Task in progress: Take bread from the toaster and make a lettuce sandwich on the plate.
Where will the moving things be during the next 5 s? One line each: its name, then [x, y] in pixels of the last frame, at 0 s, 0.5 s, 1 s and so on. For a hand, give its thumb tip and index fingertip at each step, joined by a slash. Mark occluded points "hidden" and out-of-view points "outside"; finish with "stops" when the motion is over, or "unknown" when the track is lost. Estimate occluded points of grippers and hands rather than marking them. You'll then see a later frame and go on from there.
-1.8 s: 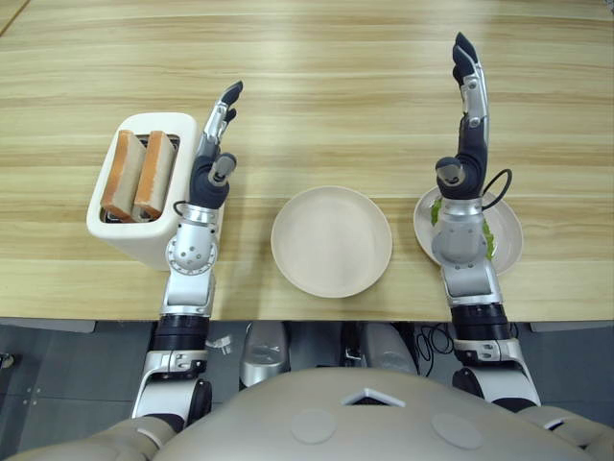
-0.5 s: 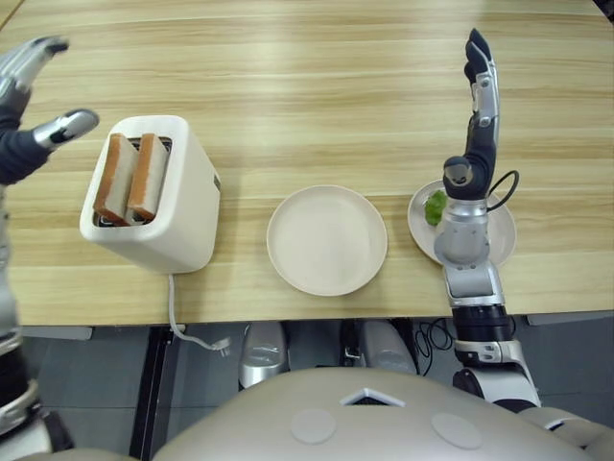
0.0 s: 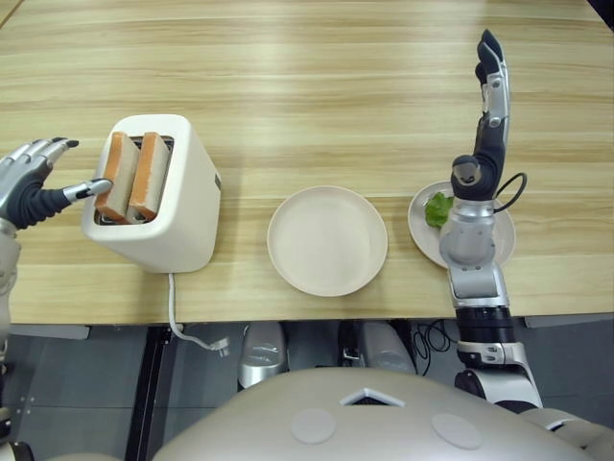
white bread slice: [127, 188] [127, 188] [127, 188] [125, 188] [122, 188] [118, 188] [117, 186] [140, 173] [112, 146] [132, 100] [258, 148]
white bread slice: [155, 186] [155, 186] [155, 186] [154, 187] [151, 187] [146, 187] [144, 189] [166, 190] [173, 189] stops
white toaster: [153, 192] [153, 192] [153, 192] [153, 192] [153, 192] [149, 191] [146, 193] [163, 194] [171, 194] stops
left robot hand: [112, 184]/[78, 143] [115, 186]/[82, 146] [125, 190]/[94, 149] [130, 194]/[100, 153] [122, 198]/[94, 158] [112, 195]/[87, 171] [105, 191]/[86, 177] [127, 172]/[113, 158] [89, 124]/[76, 110] [88, 57]/[76, 41] [225, 105]/[218, 91]
right robot hand: [460, 165]/[486, 31] [459, 168]/[485, 36] [457, 170]/[484, 37] [456, 172]/[484, 37] [456, 172]/[484, 37] [454, 173]/[481, 37] [452, 173]/[479, 37] [450, 173]/[477, 37] [447, 174]/[473, 37] [451, 170]/[475, 33] [474, 146]/[492, 26]

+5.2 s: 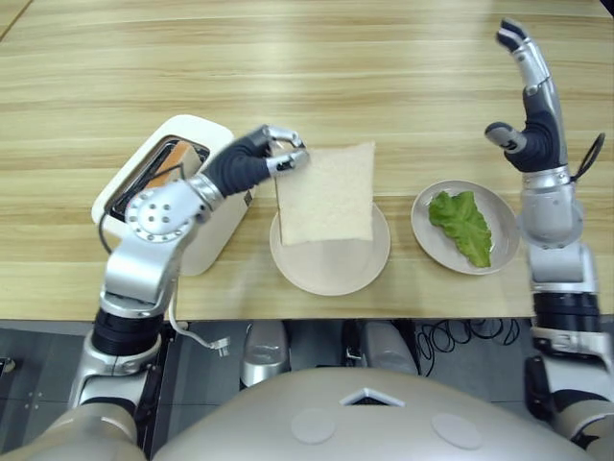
white bread slice: [325, 195] [325, 218] [329, 229] [335, 234] [341, 237] [341, 237] [341, 237] [339, 236] [330, 245] stops
green lettuce leaf: [462, 225] [465, 226] [471, 228] [480, 231] [488, 228] [460, 207] [377, 195] [345, 237] [333, 249] stops
left robot hand: [307, 157]/[303, 145] [315, 187]/[309, 177] [318, 194]/[313, 180] [318, 187]/[316, 164] [315, 177]/[316, 145] [289, 154]/[290, 108] [239, 117]/[240, 62] [195, 89]/[197, 23] [187, 127]/[184, 66] [160, 156]/[139, 97] [168, 196]/[143, 152]
right robot hand: [486, 132]/[501, 23] [470, 210]/[475, 141] [464, 236]/[464, 191] [466, 227]/[462, 196] [471, 215]/[464, 197] [451, 197]/[442, 185] [372, 191]/[361, 179] [338, 236]/[324, 227] [332, 272]/[302, 226] [339, 266]/[310, 206] [352, 241]/[330, 165]

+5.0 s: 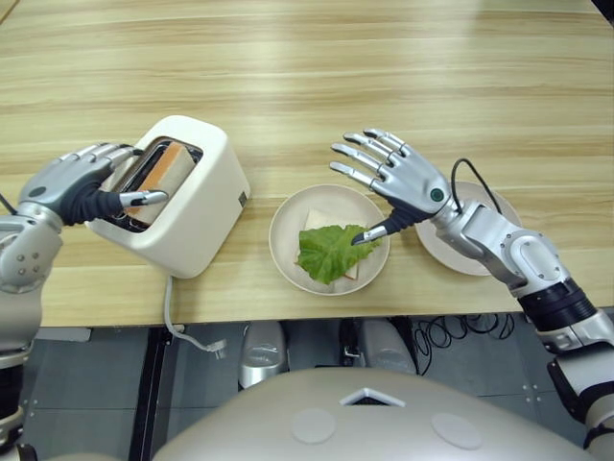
white bread slice: [168, 192] [165, 190] [136, 157] [107, 124] [220, 144] [317, 206] [342, 237] [342, 234] [339, 234] stops
left robot hand: [168, 196]/[143, 152] [165, 194]/[144, 163] [131, 147]/[110, 120] [97, 101]/[77, 76] [210, 114]/[196, 92] [313, 176]/[305, 160] [340, 209]/[332, 197] [336, 209]/[328, 197] [333, 210]/[326, 198] [312, 135]/[306, 103] [276, 146]/[279, 119]
right robot hand: [352, 241]/[330, 165] [361, 230]/[344, 151] [362, 229]/[347, 149] [364, 228]/[350, 148] [379, 214]/[371, 130] [401, 204]/[396, 111] [400, 235]/[383, 150] [382, 291]/[346, 227] [373, 303]/[339, 248] [367, 300]/[337, 250] [394, 252]/[363, 179]

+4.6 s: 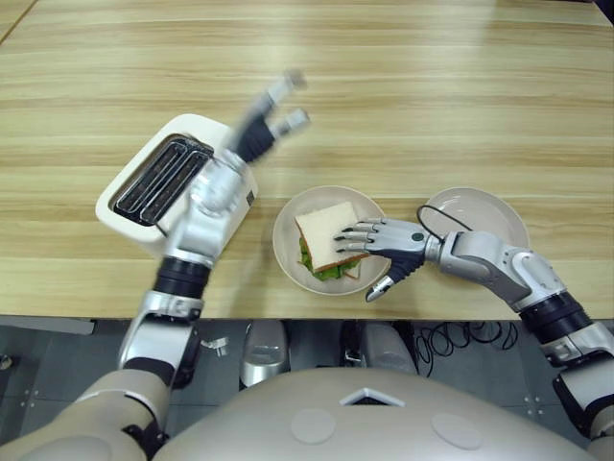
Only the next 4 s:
white bread slice: [334, 245] [334, 245] [334, 245] [334, 245] [332, 234] [326, 207] [322, 179] [325, 168] [327, 164]
white bread slice: [333, 236] [335, 236] [336, 235] [336, 235] [334, 223] [329, 193] [325, 165] [328, 153] [330, 149]
green lettuce leaf: [338, 252] [338, 252] [338, 252] [338, 252] [336, 239] [330, 209] [326, 180] [329, 169] [331, 165]
round beige plate: [333, 240] [335, 242] [336, 243] [336, 243] [334, 231] [329, 200] [325, 172] [328, 160] [330, 156]
left robot hand: [307, 116]/[301, 79] [269, 154]/[273, 129] [256, 230]/[267, 217] [277, 310]/[286, 303] [291, 295]/[297, 289] [306, 258]/[310, 251] [316, 225]/[318, 219] [264, 188]/[292, 149] [224, 165]/[271, 101]
right robot hand: [366, 300]/[337, 250] [401, 240]/[370, 161] [414, 244]/[390, 183] [398, 311]/[387, 303] [383, 307]/[373, 300] [365, 270]/[356, 261] [349, 236]/[342, 227] [402, 197]/[397, 103] [443, 173]/[439, 14]

